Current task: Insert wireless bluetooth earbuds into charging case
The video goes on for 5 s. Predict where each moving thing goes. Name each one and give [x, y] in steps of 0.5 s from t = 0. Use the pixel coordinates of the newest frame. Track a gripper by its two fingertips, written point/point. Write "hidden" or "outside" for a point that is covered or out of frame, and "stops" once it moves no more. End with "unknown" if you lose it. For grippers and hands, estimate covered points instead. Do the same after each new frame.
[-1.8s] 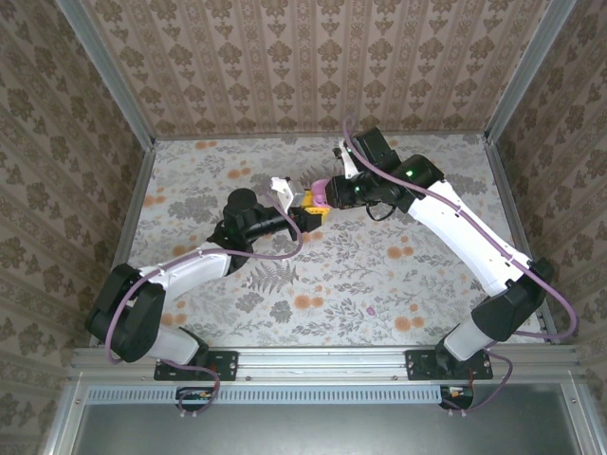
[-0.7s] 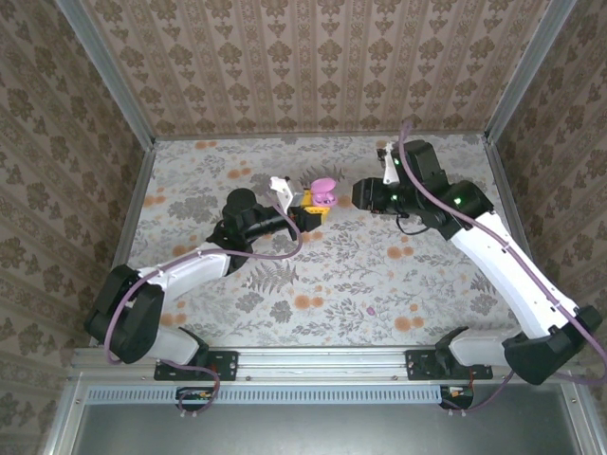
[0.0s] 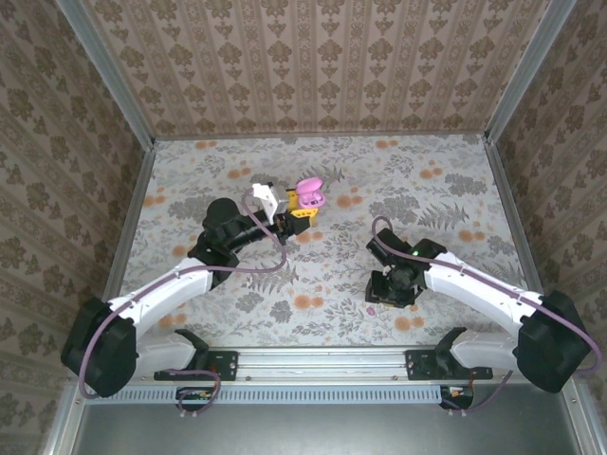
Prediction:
pink earbud: [371, 311] [371, 311] [368, 304] [362, 283] [358, 270] stops
robot's left gripper: [310, 197]/[316, 207] [310, 197]/[316, 208] [310, 197]/[316, 208] [308, 198]/[315, 208] [301, 192]/[308, 202] stops
robot's right gripper: [369, 297]/[382, 300] [363, 307]/[376, 309] [361, 308]/[370, 309] [350, 282]/[357, 282] [348, 268]/[355, 267] [356, 263]/[368, 261] [366, 264]/[377, 264] [352, 256]/[363, 257] [343, 257]/[353, 257] [345, 254]/[356, 254] [350, 257]/[361, 257]

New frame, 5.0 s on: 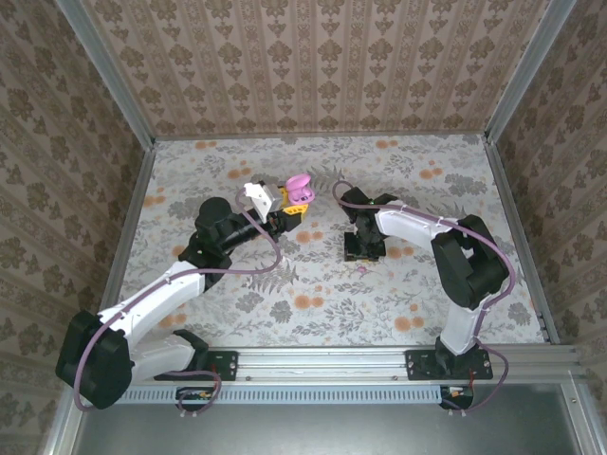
pink charging case: [300, 190] [300, 190] [301, 191] [301, 191] [302, 191] [302, 191] [302, 190] [303, 189] [304, 190] [313, 198] [323, 205]
pink earbud: [361, 269] [360, 272] [359, 274] [360, 274] [361, 274] [361, 275] [361, 273] [359, 271] hidden hidden [334, 211]
pink earbud: [297, 197] [298, 197] [298, 197] [298, 198] [299, 198] [299, 198] [299, 197] [300, 197] [301, 198] [309, 204] [319, 209]
robot's left gripper: [299, 193]/[306, 203] [299, 193]/[306, 203] [299, 193]/[306, 203] [299, 193]/[306, 203] [301, 195]/[308, 204] [301, 195]/[308, 204] [301, 194]/[308, 204] [302, 193]/[309, 202] [302, 193]/[309, 203] [310, 201]/[316, 210] [323, 209]/[328, 219]
robot's right gripper: [350, 257]/[361, 257] [348, 264]/[360, 264] [339, 269]/[350, 267] [353, 257]/[364, 259] [354, 270]/[363, 273] [353, 272]/[362, 274] [351, 271]/[360, 273] [350, 269]/[358, 271] [350, 262]/[358, 263] [346, 220]/[353, 220] [338, 204]/[345, 202]

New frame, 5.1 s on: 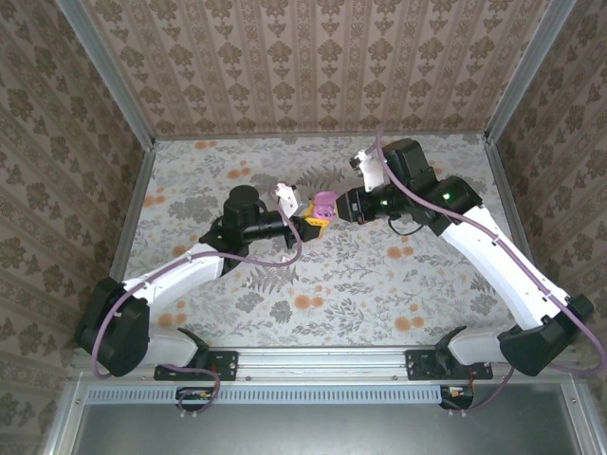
robot's right gripper: [334, 204]/[341, 202] [323, 210]/[330, 207] [322, 209]/[329, 206] [320, 206]/[326, 204] [319, 207]/[326, 204] [317, 208]/[326, 204] [314, 207]/[326, 202] [321, 203]/[333, 199] [338, 193]/[346, 191] [370, 171]/[381, 173] [346, 163]/[355, 170]

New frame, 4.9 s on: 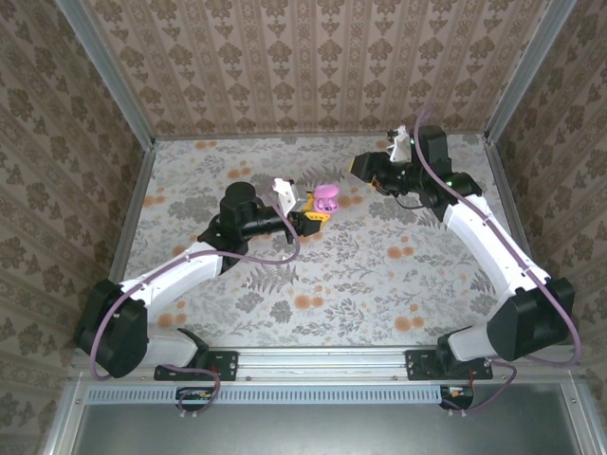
pink charging case: [325, 199] [325, 199] [326, 199] [326, 200] [326, 200] [323, 190] [322, 185] [330, 186] [342, 187] [347, 207] [347, 222]
robot's left gripper: [325, 203]/[329, 214] [325, 203]/[329, 214] [326, 200]/[330, 211] [325, 199]/[330, 210] [325, 199]/[329, 209] [322, 187]/[328, 197] [321, 182]/[327, 193] [322, 183]/[327, 193] [316, 183]/[327, 201] [289, 183]/[306, 197] [279, 187]/[297, 198]
robot's right gripper: [349, 164]/[359, 170] [337, 165]/[347, 172] [330, 166]/[339, 172] [325, 172]/[334, 177] [328, 182]/[338, 187] [326, 182]/[333, 192] [324, 181]/[326, 189] [322, 181]/[323, 187] [336, 176]/[338, 182] [348, 201]/[352, 207] [346, 216]/[351, 222]

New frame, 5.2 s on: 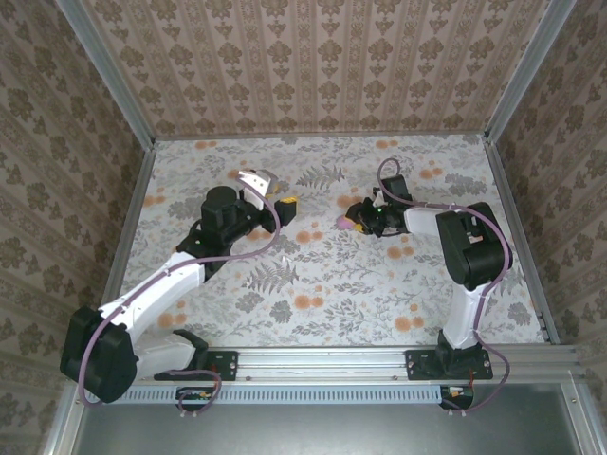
white charging case: hidden hidden hidden [250, 215] [250, 215] [250, 215] [262, 219] [290, 228] [319, 238] [333, 241] [338, 241]
robot's left gripper: [278, 187]/[296, 197] [276, 187]/[295, 197] [266, 183]/[285, 189] [235, 209]/[253, 205] [235, 215]/[254, 211] [240, 217]/[259, 215] [248, 218]/[262, 219] [281, 224]/[293, 229] [318, 231]/[324, 244] [329, 236]/[330, 252] [331, 235]/[332, 251]
robot's right gripper: [346, 215]/[351, 220] [347, 217]/[355, 224] [351, 218]/[363, 227] [359, 202]/[374, 210] [363, 203]/[379, 211] [364, 203]/[379, 211] [365, 206]/[380, 215] [371, 213]/[385, 223] [372, 217]/[383, 228] [355, 221]/[363, 228] [334, 229]/[342, 234]

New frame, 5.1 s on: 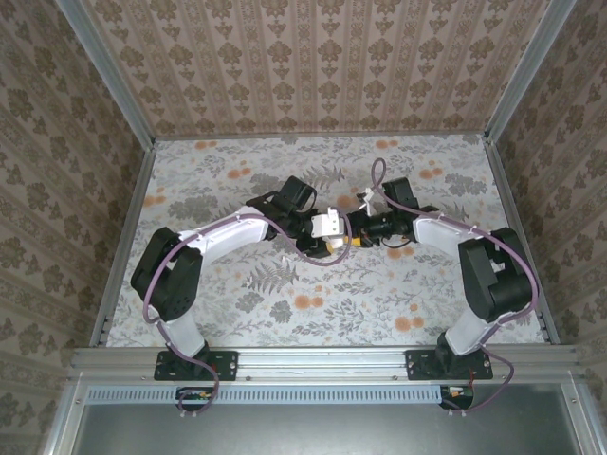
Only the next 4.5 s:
white charging case: [339, 241] [336, 232] [334, 223] [334, 211] [337, 193] [336, 191] [335, 193] [333, 194] [330, 192] [327, 190]
robot's left gripper: [331, 235]/[332, 251] [330, 235]/[331, 253] [309, 208]/[317, 226] [307, 194]/[313, 201] [322, 189]/[324, 201] [330, 192]/[329, 205] [332, 194]/[330, 205] [332, 194]/[331, 203] stops
robot's right gripper: [332, 231]/[339, 236] [331, 236]/[335, 238] [337, 227]/[340, 228] [337, 202]/[339, 201] [345, 188]/[346, 184] [343, 193]/[344, 189] [341, 194]/[342, 190] [340, 195]/[341, 190] [338, 195]/[339, 190] [338, 197]/[344, 184]

